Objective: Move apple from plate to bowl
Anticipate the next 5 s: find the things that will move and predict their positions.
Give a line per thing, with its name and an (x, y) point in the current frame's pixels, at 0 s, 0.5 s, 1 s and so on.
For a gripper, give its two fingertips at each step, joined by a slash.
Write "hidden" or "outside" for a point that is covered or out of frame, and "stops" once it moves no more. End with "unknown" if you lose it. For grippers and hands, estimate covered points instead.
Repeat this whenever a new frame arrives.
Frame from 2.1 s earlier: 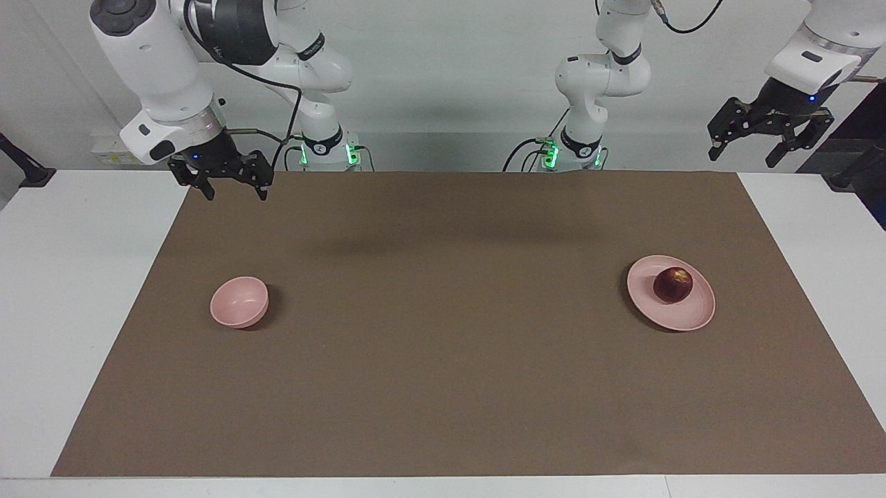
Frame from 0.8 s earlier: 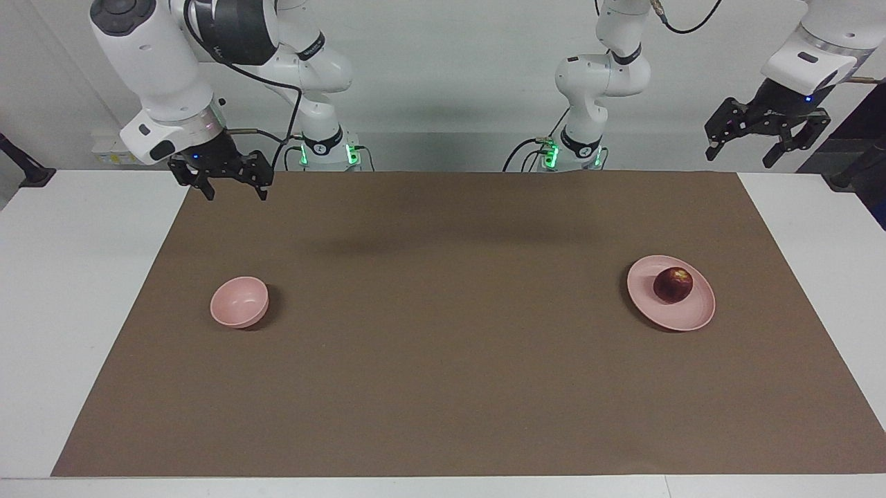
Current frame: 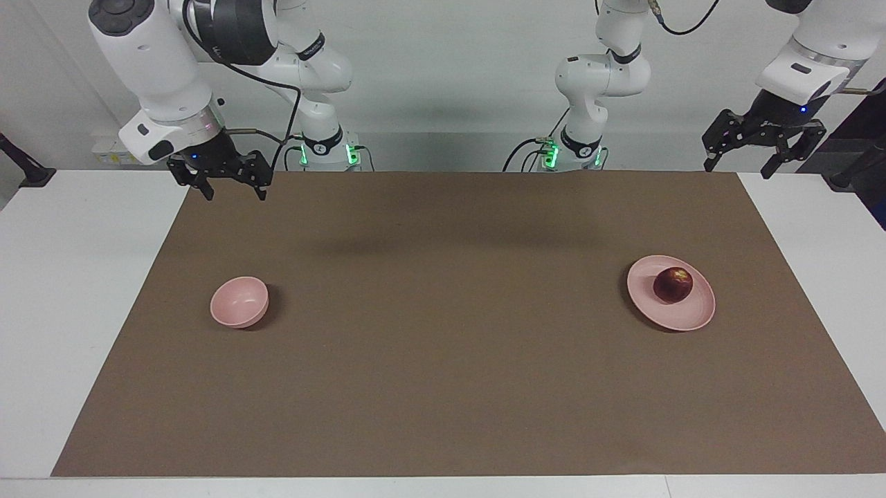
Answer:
dark red apple: (673, 285) (673, 285) (673, 285) (673, 285) (673, 285) (675, 286) (679, 284) (631, 280) (568, 269) (524, 256) (492, 246)
robot's left gripper: (710, 169)/(764, 175) (693, 205)/(743, 211) (673, 244)/(717, 248) (661, 268)/(701, 271) (655, 284)/(693, 286) (660, 288)/(692, 289) (664, 285)/(696, 286) (615, 277)/(645, 282) (550, 264)/(573, 273) (512, 250)/(530, 262) (480, 238)/(497, 252)
robot's right gripper: (213, 196)/(262, 196) (213, 196)/(262, 196) (213, 196)/(262, 196) (213, 196)/(262, 196) (221, 194)/(269, 195) (253, 182)/(293, 188) (285, 184)/(318, 196) (328, 196)/(350, 218) (390, 214)/(409, 240) (430, 239)/(438, 269) (468, 239)/(473, 269)

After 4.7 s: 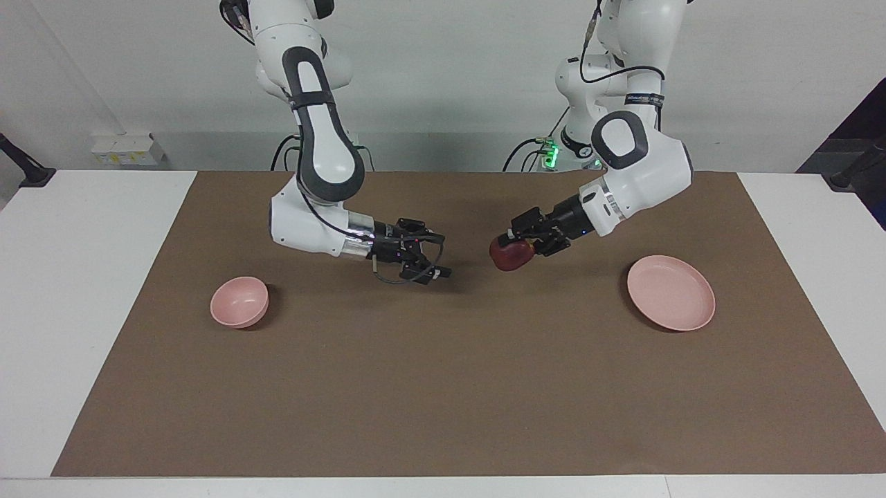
dark red apple: (512, 252) (485, 245) (483, 243) (481, 242) (482, 242) (479, 241) (458, 245) (407, 257) (351, 271) (278, 279) (224, 280)
robot's left gripper: (501, 245)/(518, 258) (471, 236)/(489, 250) (468, 234)/(486, 249) (469, 234)/(487, 249) (467, 230)/(489, 247) (492, 226)/(520, 244) (573, 253)/(612, 263) (653, 247)/(700, 253) (696, 182)/(749, 186) (694, 161)/(746, 166) (694, 159)/(746, 163)
robot's right gripper: (443, 241)/(450, 271) (471, 238)/(476, 269) (475, 237)/(478, 268) (477, 238)/(479, 263) (478, 238)/(479, 263) (477, 239)/(479, 263) (452, 244)/(457, 266) (398, 258)/(406, 278) (341, 274)/(352, 292) (248, 282)/(264, 300) (202, 283)/(222, 298)

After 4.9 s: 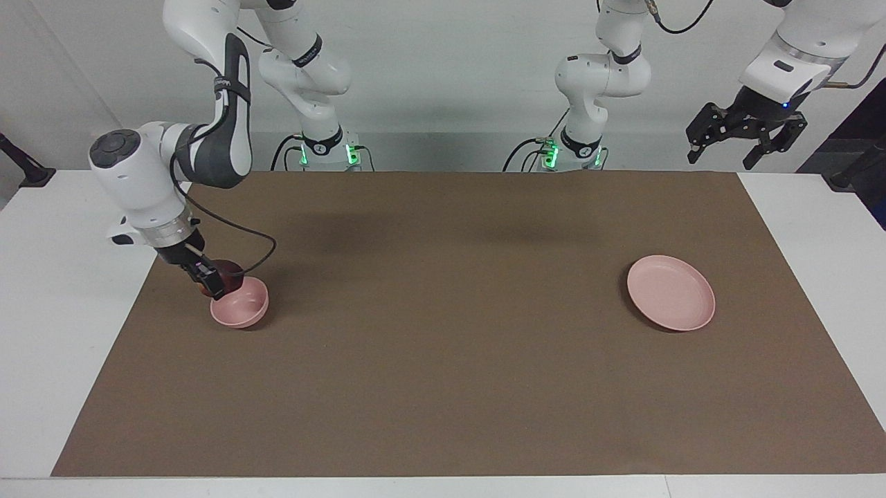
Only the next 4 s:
dark red apple: (223, 278) (229, 288) (234, 294) stops
robot's right gripper: (200, 280)/(219, 296) (211, 291)/(232, 305) (212, 297)/(236, 311) (206, 284)/(239, 302) (208, 269)/(248, 279) (203, 242)/(251, 245) (207, 200)/(255, 203) (203, 186)/(252, 189) (203, 187)/(253, 189)

